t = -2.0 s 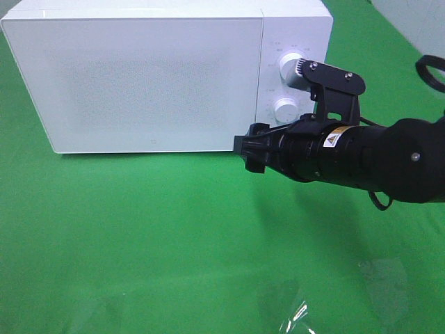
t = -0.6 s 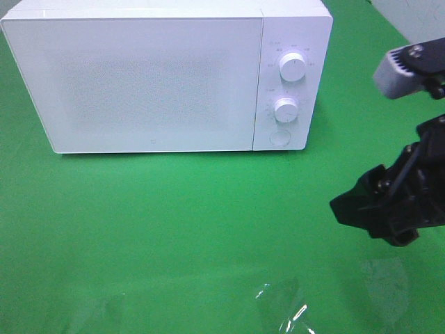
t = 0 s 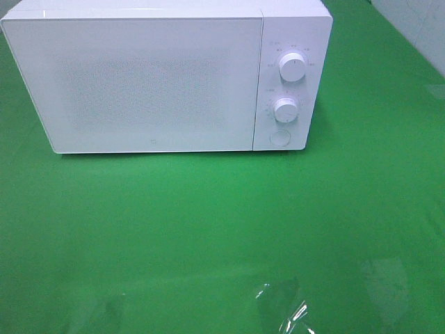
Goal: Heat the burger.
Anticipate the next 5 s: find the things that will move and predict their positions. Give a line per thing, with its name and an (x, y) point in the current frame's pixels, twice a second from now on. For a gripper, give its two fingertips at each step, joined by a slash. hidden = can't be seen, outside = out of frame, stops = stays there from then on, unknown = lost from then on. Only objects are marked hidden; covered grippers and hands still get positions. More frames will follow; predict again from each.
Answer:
black robot gripper: outside outside outside outside outside outside outside outside (345, 131)/(349, 134) (333, 135)/(337, 137) (313, 142)/(316, 144)

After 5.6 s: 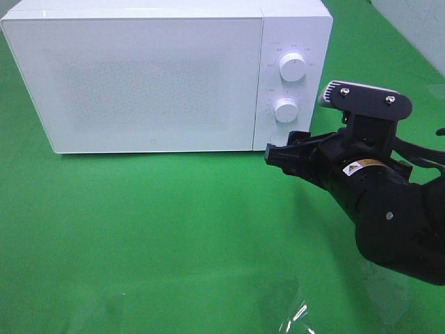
black robot gripper: (289, 150)/(292, 151) (299, 145)/(300, 149) (300, 150)/(300, 155) (293, 148)/(293, 153) (286, 140)/(286, 144) (282, 136)/(282, 140) stops

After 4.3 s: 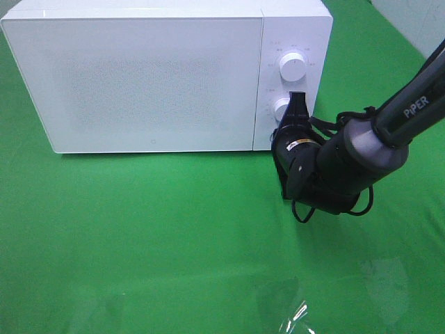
white microwave door: (142, 85) (142, 85) (140, 94) (107, 130) (67, 156) (55, 161) stops
black robot gripper: (280, 136)/(280, 140) (280, 136)/(280, 140) (280, 136)/(280, 139) (280, 136)/(280, 139) (280, 135)/(280, 139) (282, 135)/(282, 138) (273, 139)/(274, 143) (261, 144)/(263, 148) (253, 147)/(256, 152) (259, 146)/(262, 154) (265, 144)/(269, 156)

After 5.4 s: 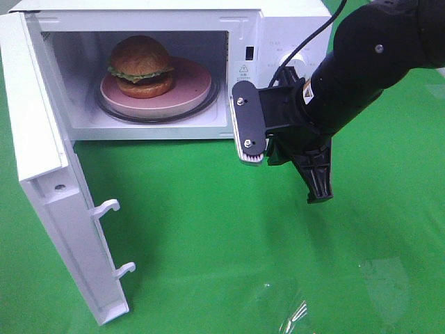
pink plate: (156, 87) (156, 87) (156, 87) (156, 87) (156, 87) (156, 87) (156, 87) (156, 87) (159, 89) (165, 92) (169, 97)
burger: (141, 67) (141, 67) (141, 67) (141, 67) (141, 67) (141, 67) (141, 67) (141, 67) (145, 68) (152, 71) (157, 75)
black robot gripper: (270, 143)/(274, 157) (249, 115)/(263, 168) (227, 108)/(242, 164) (201, 99)/(216, 152) (188, 90)/(200, 141) (177, 85)/(187, 133) (169, 87)/(177, 133) (165, 95)/(171, 132) (165, 106)/(168, 122) (168, 110)/(170, 123) (170, 115)/(172, 125)

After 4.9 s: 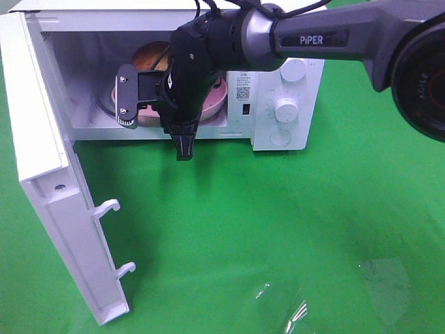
pink plate: (170, 95) (167, 104) (164, 117) (183, 119) (203, 122) (222, 124) (273, 132) (325, 140) (376, 148) (437, 141) (444, 127)
burger: (158, 73) (153, 82) (148, 91) (166, 91) (184, 90) (202, 90) (256, 95) (310, 100) (364, 105) (432, 108) (444, 104)
black robot gripper: (170, 113)/(171, 123) (173, 122)/(175, 132) (177, 132)/(179, 143) (205, 136)/(208, 147) (233, 139)/(236, 152) (261, 143)/(264, 157) (318, 153)/(321, 167) (375, 164)/(377, 178) (432, 174)/(434, 189) outside outside

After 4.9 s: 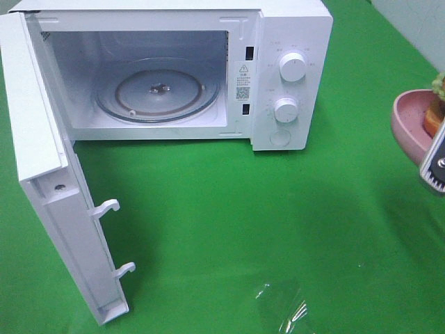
pink plate: (444, 129) (444, 118) hidden hidden (444, 254) (444, 253) (444, 250) stops
black robot gripper: outside outside outside outside (432, 240)/(424, 252) (429, 237)/(420, 252) (424, 233)/(413, 253) (419, 228)/(406, 254) outside outside outside

